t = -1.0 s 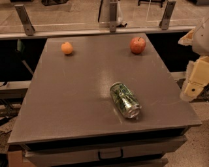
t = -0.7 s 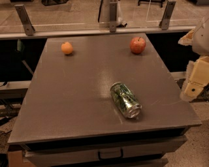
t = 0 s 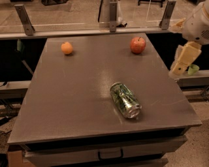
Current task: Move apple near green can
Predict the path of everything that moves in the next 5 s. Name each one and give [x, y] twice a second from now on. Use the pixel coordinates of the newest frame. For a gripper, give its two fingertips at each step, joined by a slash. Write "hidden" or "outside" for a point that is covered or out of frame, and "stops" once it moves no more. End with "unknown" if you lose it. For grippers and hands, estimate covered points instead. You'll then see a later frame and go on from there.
red apple: [138, 45] [138, 45] [138, 45] [138, 45] [138, 45] [138, 45] [137, 45] [136, 44] [136, 41] [135, 42] [134, 45]
robot gripper: [172, 76]/[169, 29] [164, 61]/[163, 19] [163, 59]/[165, 17] [158, 59]/[163, 20] [147, 57]/[155, 25] [135, 55]/[147, 29] [131, 53]/[141, 33] [130, 50]/[136, 37] [129, 47]/[135, 35] [130, 50]/[134, 37] [128, 52]/[132, 39]

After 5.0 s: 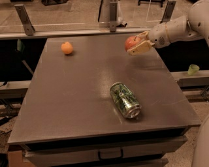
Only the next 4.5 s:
red apple: [134, 45] [133, 49] [135, 56] [138, 66] [139, 75] [139, 82] [139, 84] [139, 86] stops
robot gripper: [128, 52]/[132, 39] [128, 57]/[131, 43] [131, 64]/[133, 49] [135, 76]/[135, 58] [138, 85]/[134, 67] [139, 92]/[132, 74] [140, 95]/[132, 76] [145, 97]/[132, 75] [159, 99]/[136, 67] [168, 90]/[147, 55]

